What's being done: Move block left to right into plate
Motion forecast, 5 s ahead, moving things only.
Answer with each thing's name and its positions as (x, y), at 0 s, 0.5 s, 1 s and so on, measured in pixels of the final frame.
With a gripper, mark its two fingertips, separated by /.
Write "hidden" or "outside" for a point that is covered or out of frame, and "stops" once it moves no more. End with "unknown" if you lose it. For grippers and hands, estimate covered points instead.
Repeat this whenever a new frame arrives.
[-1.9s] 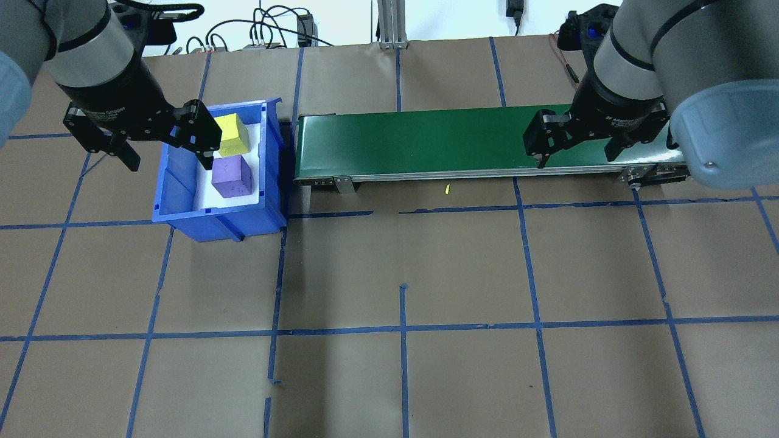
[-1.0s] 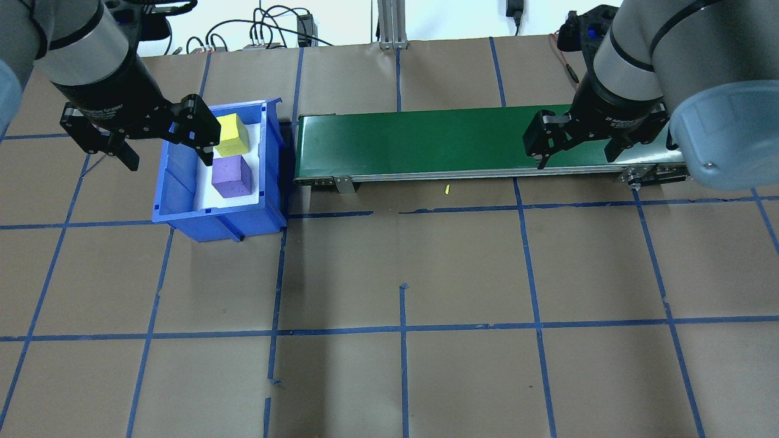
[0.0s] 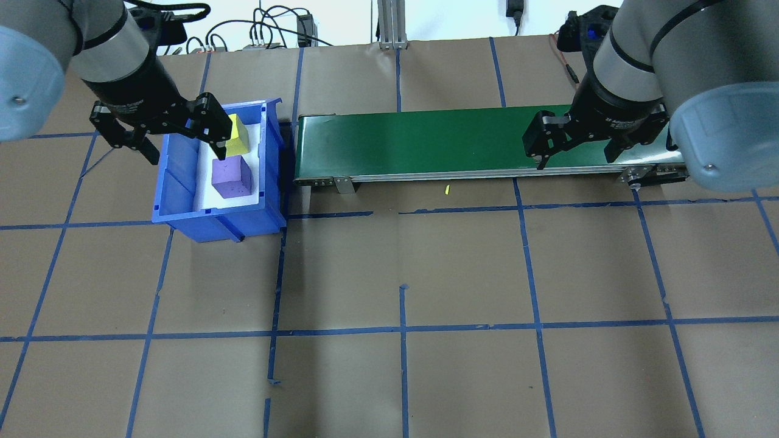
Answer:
purple block: (232, 176) (232, 176) (232, 176) (232, 176) (231, 174) (217, 154) (259, 128) (307, 135) (335, 139) (348, 139) (365, 137)
robot's left gripper: (156, 161)/(219, 157) (180, 142)/(229, 134) (193, 150)/(238, 143) (217, 169)/(240, 165) (230, 170)/(234, 169) (214, 145)/(218, 144) (253, 119)/(257, 118) (316, 128)/(329, 127) (306, 128)/(349, 125) (259, 110)/(307, 106) (199, 116)/(243, 111)

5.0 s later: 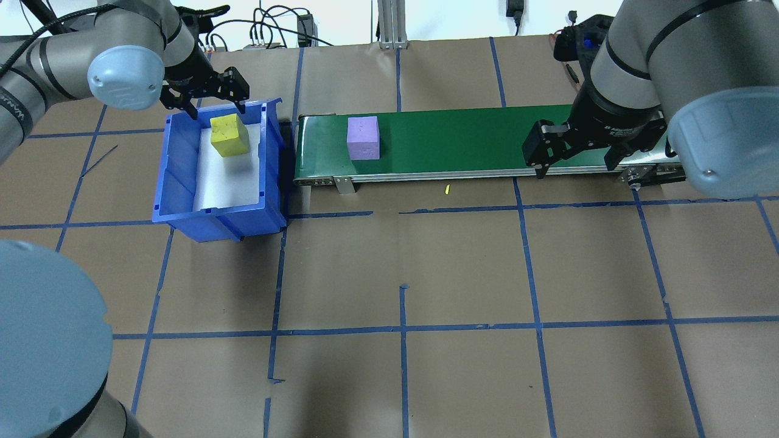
purple block: (364, 137) (379, 137) (396, 137) (413, 136) (429, 135) (446, 135) (463, 134) (480, 133) (497, 133) (508, 133) (530, 128)
yellow block: (230, 135) (230, 135) (226, 129) (232, 120) (268, 121) (318, 137) (323, 139) (338, 138) (353, 137) (370, 136) (385, 136)
robot's left gripper: (200, 115)/(244, 110) (214, 129)/(232, 126) (222, 132)/(232, 130) (220, 113)/(230, 111) (267, 109)/(279, 107) (311, 134)/(336, 131) (297, 129)/(340, 127) (277, 115)/(324, 113) (206, 121)/(263, 115) (149, 131)/(215, 127) (130, 135)/(197, 132)
robot's right gripper: (540, 173)/(605, 166) (533, 174)/(593, 164) (515, 115)/(566, 111) (489, 88)/(534, 93) (485, 92)/(524, 103) (487, 94)/(524, 106) (486, 99)/(523, 110) (484, 105)/(521, 118) (484, 107)/(521, 121) (488, 117)/(512, 126) (517, 121)/(531, 123)

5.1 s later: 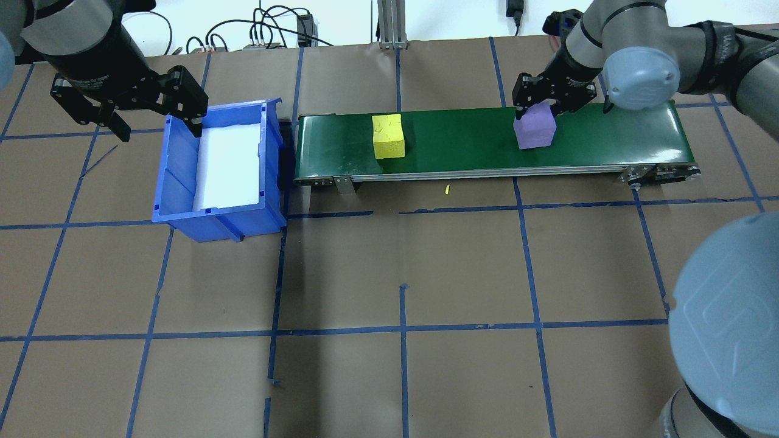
purple block: (534, 127) (623, 113) hidden hidden hidden hidden hidden hidden hidden hidden hidden
yellow block: (388, 136) (406, 135) (421, 135) (438, 134) (454, 133) (471, 133) (488, 131) (504, 131) (521, 130) (537, 129) (555, 129)
robot's right gripper: (525, 118)/(539, 119) (640, 112)/(653, 108) outside outside outside outside outside (764, 143)/outside (637, 104)/(684, 106) (602, 100)/(643, 110) (595, 98)/(634, 110)

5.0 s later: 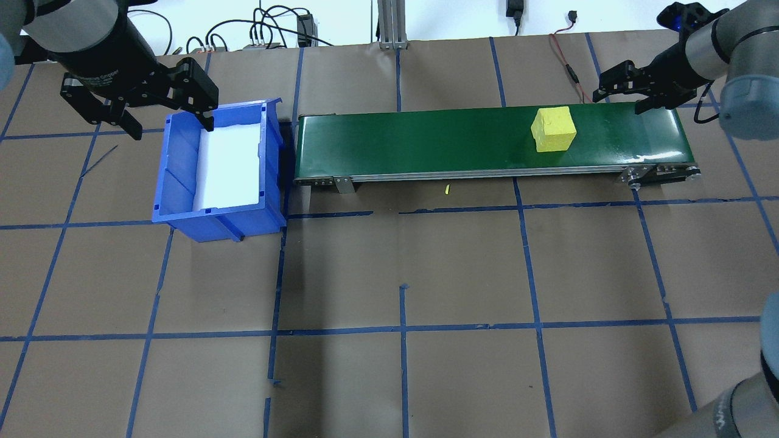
yellow block: (554, 129) (569, 128) (587, 127) (603, 127) (635, 125) (735, 123) hidden hidden hidden hidden hidden
robot's left gripper: (143, 134)/(210, 126) (143, 134)/(210, 126) (139, 142)/(207, 134) (133, 143)/(203, 136) stops
robot's right gripper: (595, 98)/(635, 110) (593, 96)/(631, 108) (590, 102)/(627, 115) (590, 119)/(615, 126) (611, 138)/(630, 138) (740, 141)/(758, 133) outside outside outside outside outside

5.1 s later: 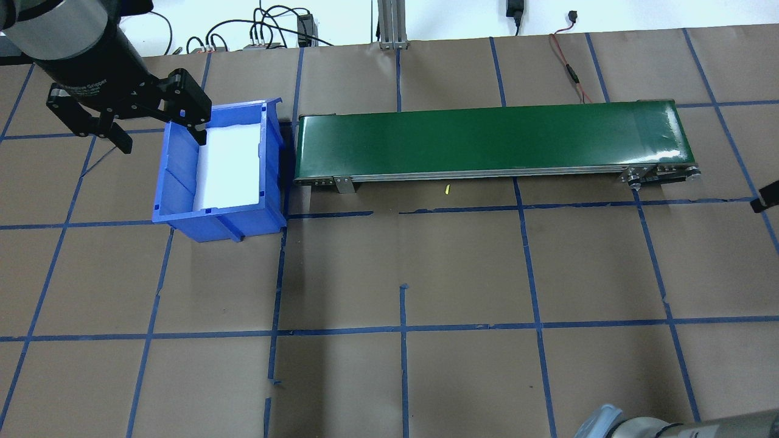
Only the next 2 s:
robot's right gripper: (757, 209)/outside (650, 153)/(706, 153) (569, 139)/(630, 144) (533, 145)/(595, 152) (535, 151)/(597, 158)

